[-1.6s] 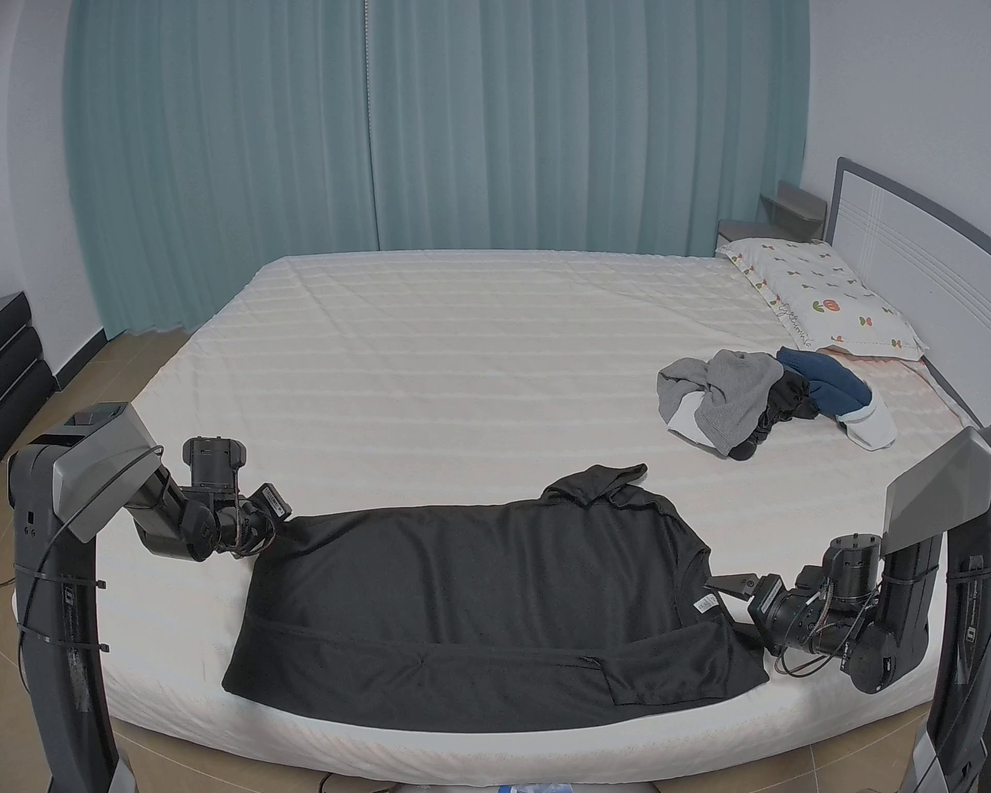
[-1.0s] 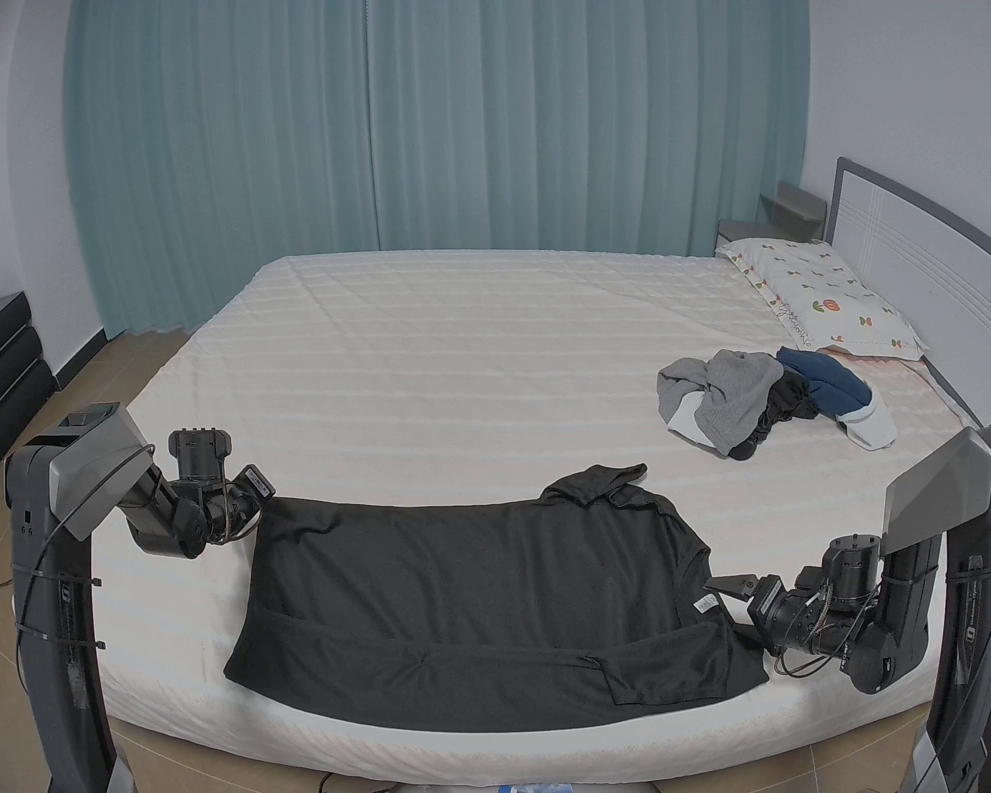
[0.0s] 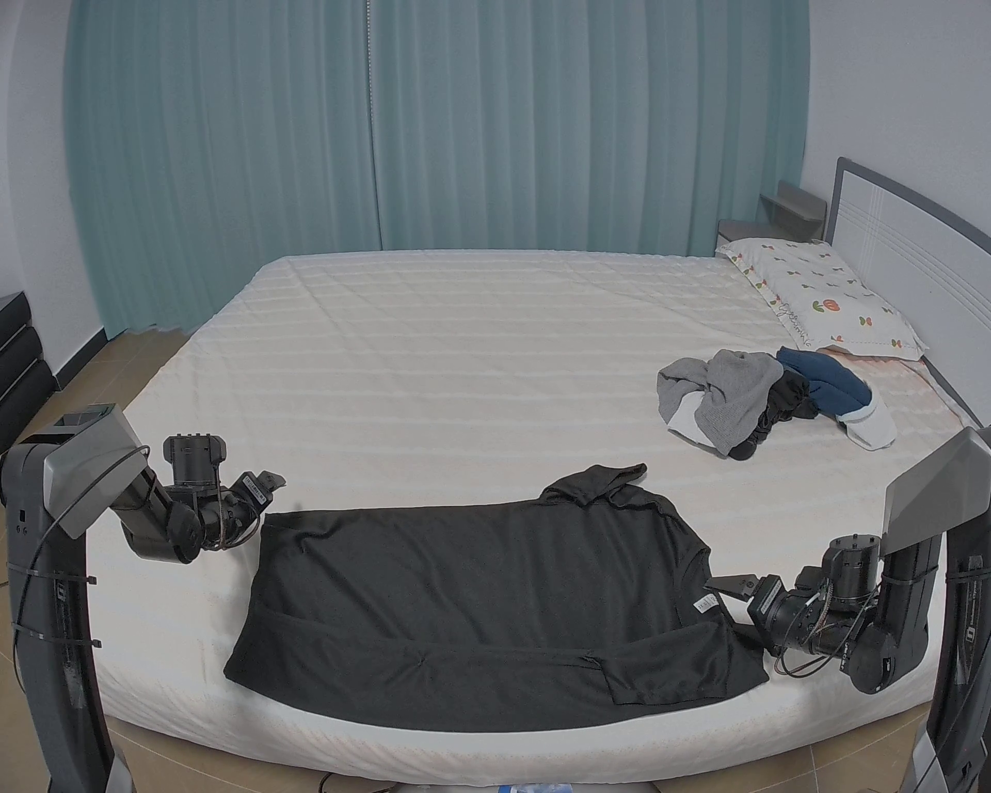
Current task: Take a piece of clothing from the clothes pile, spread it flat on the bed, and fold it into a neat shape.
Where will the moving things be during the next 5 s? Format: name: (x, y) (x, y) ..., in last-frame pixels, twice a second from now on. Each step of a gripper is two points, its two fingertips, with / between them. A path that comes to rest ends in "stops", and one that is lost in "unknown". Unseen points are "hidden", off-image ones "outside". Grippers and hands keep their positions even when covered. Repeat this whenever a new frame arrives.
robot's left gripper: (244, 524)/(282, 484) (252, 532)/(292, 492) (265, 537)/(305, 499) (267, 526)/(306, 488) (260, 509)/(290, 462) (261, 515)/(288, 465) (265, 528)/(301, 488) (273, 522)/(311, 484) (269, 504)/(299, 457) (261, 503)/(291, 456) (257, 513)/(295, 475)

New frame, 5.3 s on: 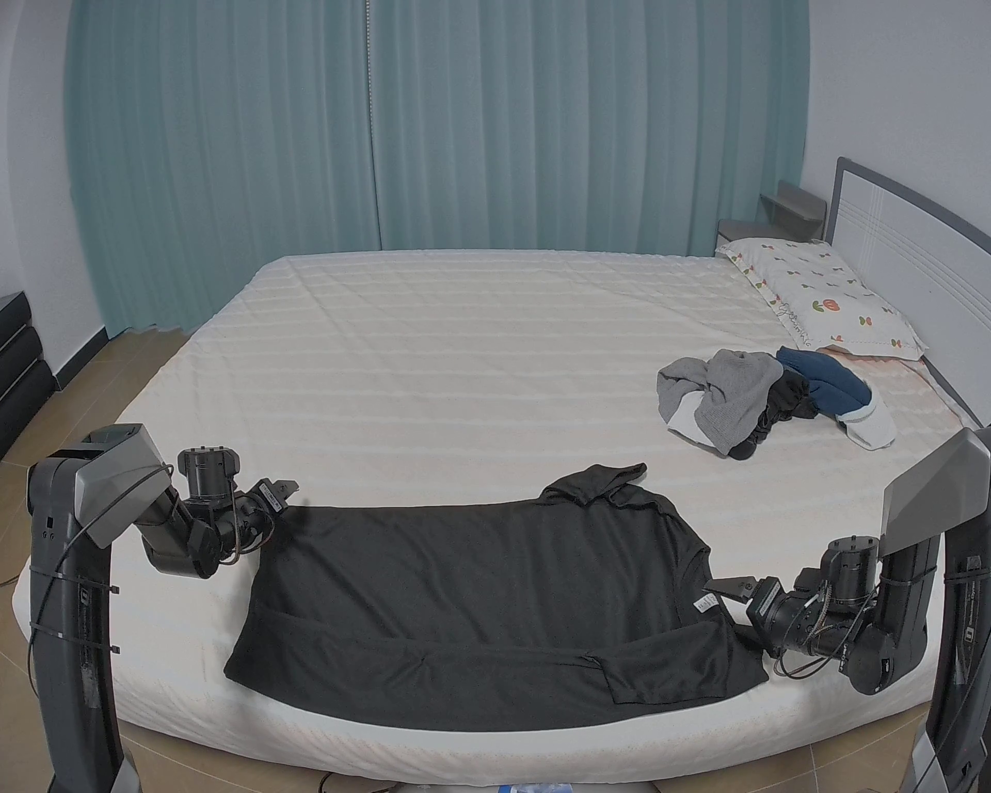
robot's left gripper: (262, 519)/(296, 488) (268, 503)/(270, 501) (263, 500)/(265, 498) (262, 506)/(264, 503) (262, 508)/(264, 505) (261, 508)/(263, 505) (260, 508)/(262, 506) (261, 510)/(263, 508) (260, 510)/(262, 508) (258, 508)/(260, 506) (248, 490)/(250, 487)
robot's right gripper: (710, 579)/(736, 621) (716, 560)/(748, 599) (679, 509)/(723, 540) (635, 473)/(688, 487) (651, 483)/(660, 485) (665, 474)/(667, 475) (633, 469)/(684, 480) (614, 489)/(666, 483) (644, 478)/(647, 478) (658, 462)/(661, 462) (671, 455)/(674, 456)

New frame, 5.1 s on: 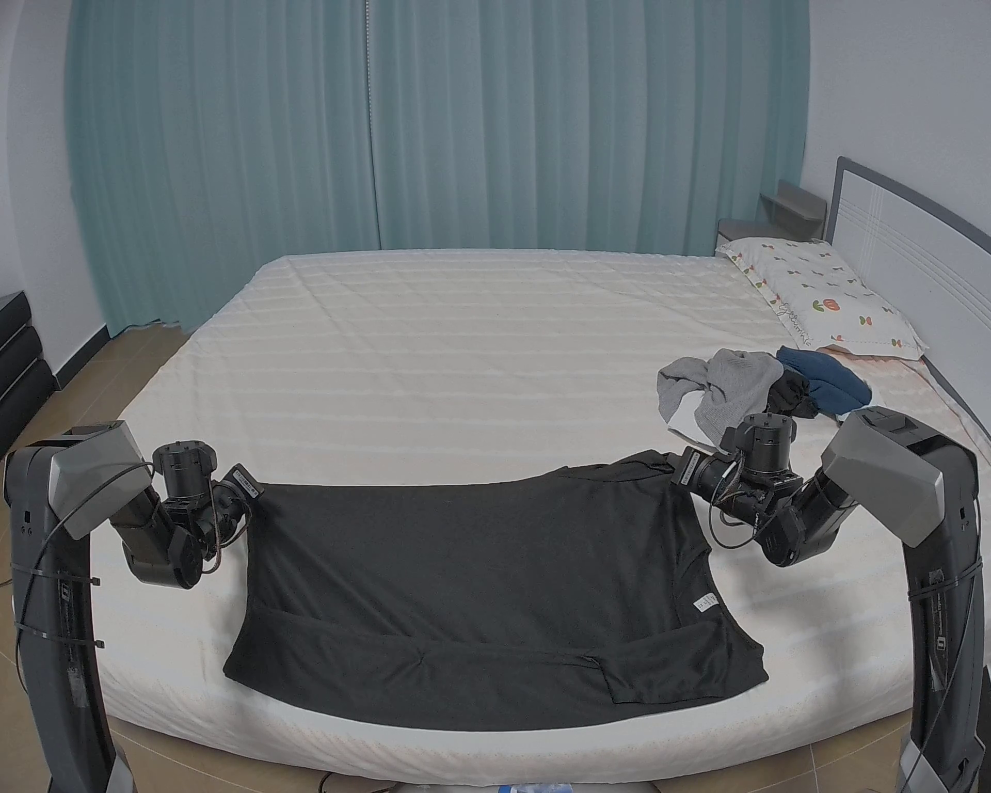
black T-shirt: (494, 595) (494, 593) (493, 591) (494, 596) (495, 599) (495, 611) (497, 624) (498, 637) stops
robot's left gripper: (247, 486)/(249, 484) (247, 483)/(249, 481) (243, 479)/(245, 476) (246, 486)/(249, 484) (252, 484)/(255, 483) (252, 505)/(255, 504) (250, 547)/(253, 548) (249, 573)/(252, 574) (245, 585)/(248, 586) (233, 588)/(265, 598) (213, 563)/(264, 566)
robot's right gripper: (675, 452)/(677, 453) (691, 449)/(694, 450) (692, 452)/(694, 454) (700, 463)/(702, 465) (701, 469)/(703, 470) (705, 496)/(708, 497) (710, 543)/(712, 544) (724, 584)/(726, 585) (734, 603)/(737, 603) (719, 621)/(751, 622) (726, 580)/(762, 598)

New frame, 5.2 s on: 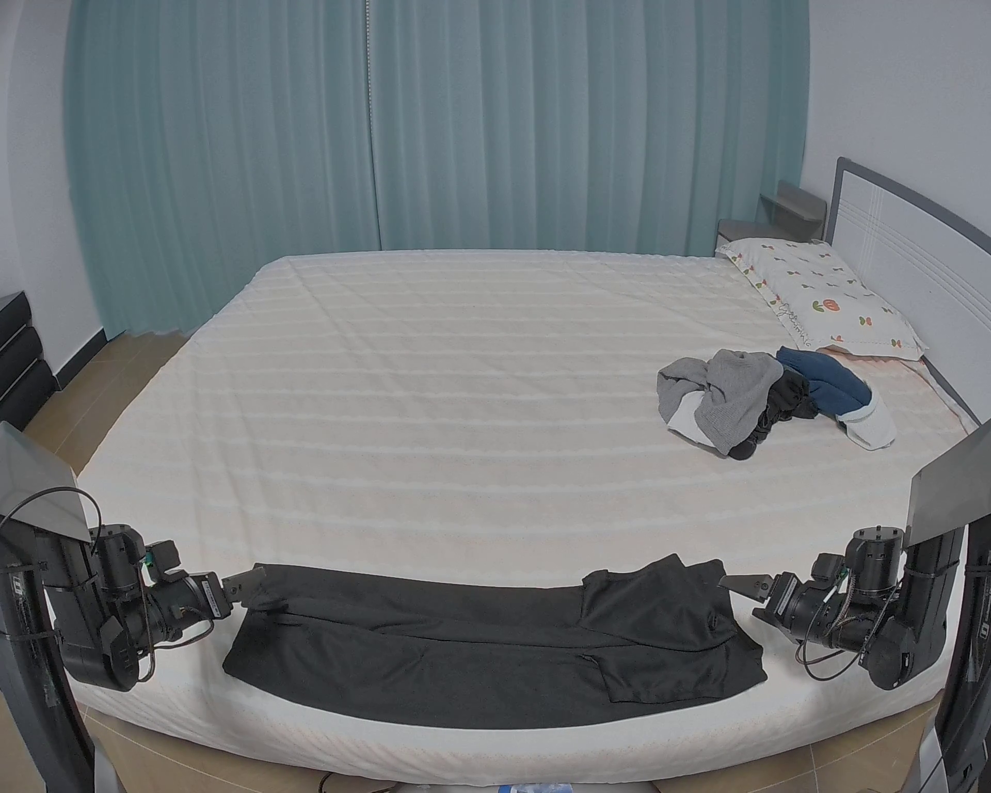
black T-shirt: (499, 644) (499, 627) (503, 621) (528, 624) stops
robot's left gripper: (212, 573)/(261, 570) (221, 615)/(262, 593) (222, 605)/(259, 577) (243, 602)/(278, 566) (271, 611)/(311, 568) (276, 591)/(306, 553) (284, 574)/(287, 571) (271, 567)/(273, 564) (270, 557)/(272, 554) stops
robot's right gripper: (725, 575)/(757, 604) (720, 573)/(743, 617) (722, 561)/(745, 606) (727, 547)/(748, 592) (735, 536)/(759, 581) (733, 535)/(763, 581) (720, 541)/(757, 587) (712, 545)/(751, 590) (695, 558)/(734, 605) (705, 554)/(743, 604) (682, 568)/(720, 619)

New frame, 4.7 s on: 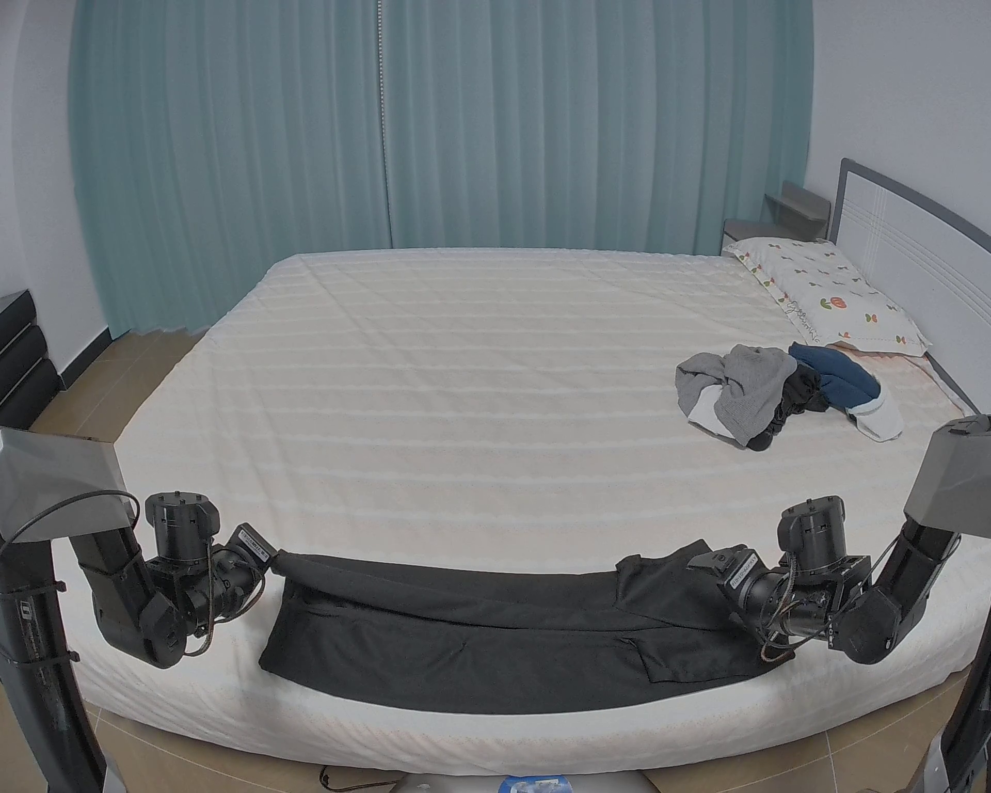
robot's left gripper: (268, 553)/(270, 551) (269, 554)/(271, 551) (268, 553)/(270, 550) (268, 552)/(270, 549) (268, 550)/(270, 547) (265, 544)/(267, 541) (265, 543)/(267, 540) (266, 550)/(268, 548) (271, 576)/(273, 573) (265, 582)/(284, 562) (279, 579)/(305, 553)
robot's right gripper: (696, 557)/(733, 608) (678, 575)/(716, 624) (675, 572)/(714, 623) (671, 580)/(710, 629) (702, 586)/(706, 590) (708, 584)/(710, 587) (686, 552)/(721, 603) (707, 578)/(709, 581) (713, 586)/(715, 589) stops

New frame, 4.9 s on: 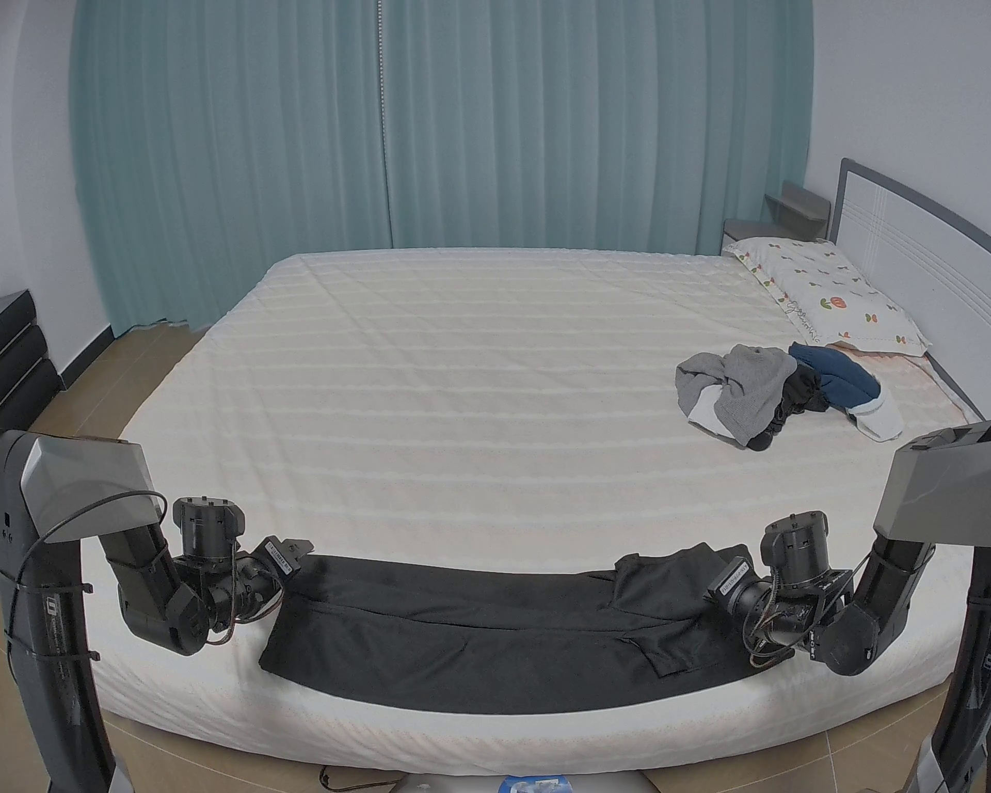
robot's left gripper: (274, 582)/(308, 548) (287, 568)/(290, 565) (283, 552)/(285, 549) (281, 548)/(283, 545) (280, 548)/(282, 545) (280, 547)/(282, 545) (280, 548)/(282, 545) (280, 548)/(282, 545) (280, 548)/(282, 545) (280, 548)/(282, 545) (276, 540)/(278, 537)
robot's right gripper: (710, 587)/(712, 590) (708, 587)/(715, 596) (687, 545)/(723, 598) (675, 557)/(712, 610) (670, 565)/(707, 617) (666, 575)/(706, 625) (680, 562)/(718, 613) (699, 526)/(732, 581) (699, 532)/(731, 587) (714, 571)/(719, 579) (722, 528)/(724, 531)

